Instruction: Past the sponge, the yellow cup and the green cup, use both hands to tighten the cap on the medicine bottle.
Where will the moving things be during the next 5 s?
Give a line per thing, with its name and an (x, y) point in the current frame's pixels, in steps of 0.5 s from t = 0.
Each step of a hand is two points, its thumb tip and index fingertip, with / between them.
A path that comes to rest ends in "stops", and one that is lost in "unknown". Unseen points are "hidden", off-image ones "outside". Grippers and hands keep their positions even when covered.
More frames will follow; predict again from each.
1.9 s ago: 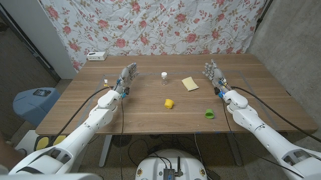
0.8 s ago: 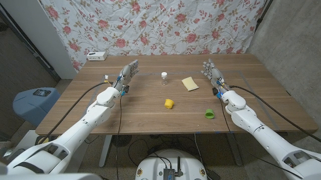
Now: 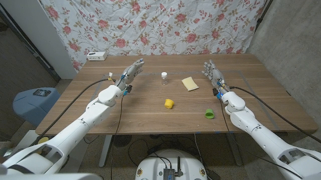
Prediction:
left hand: (144, 62)/(142, 58) (149, 61)/(146, 57) (153, 64)/(147, 55) (156, 66)/(148, 55) (157, 69)/(148, 56) (158, 71)/(149, 56) (159, 73)/(149, 58) (160, 73)/(150, 59) (162, 73)/(151, 59) (164, 74)/(153, 61) (166, 76)/(154, 63)

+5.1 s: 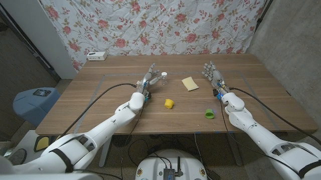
left hand: (166, 76)/(154, 64) (167, 78)/(156, 64) (169, 78)/(159, 66) (169, 79)/(159, 66) (169, 80)/(159, 66) (169, 81)/(160, 66) (168, 82)/(160, 68) stops

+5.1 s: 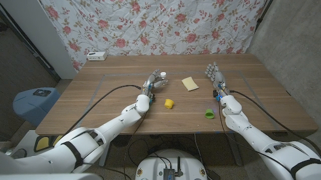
clear medicine bottle with white cap: (164, 78) (164, 78) (164, 76) (165, 76) (166, 75) (167, 75) (169, 75) (171, 74) (173, 73) stops
left hand: (168, 80)/(159, 69) (167, 80)/(159, 68) (168, 78)/(159, 66) (169, 78)/(160, 66) (170, 78)/(162, 66) (171, 78)/(164, 65) (173, 77)/(166, 65) (174, 77)/(168, 65) (176, 77)/(170, 64) stops
right hand: (215, 62)/(209, 64) (215, 62)/(209, 64) (213, 61)/(207, 64) (210, 59)/(205, 62) (206, 57)/(202, 60) (201, 57)/(198, 60) (196, 57)/(195, 59) (191, 57)/(192, 59) (187, 57)/(189, 58) (183, 59)/(187, 57) (180, 62)/(185, 58)

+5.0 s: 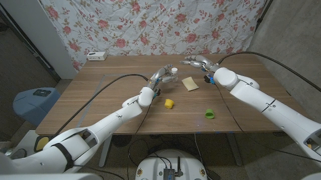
right hand: (180, 62)/(185, 58) (178, 64)/(183, 58) (177, 66)/(181, 58) (176, 67)/(180, 58) (176, 68)/(178, 60) (175, 70)/(177, 62) (174, 71)/(177, 63) (174, 71)/(177, 64) stops

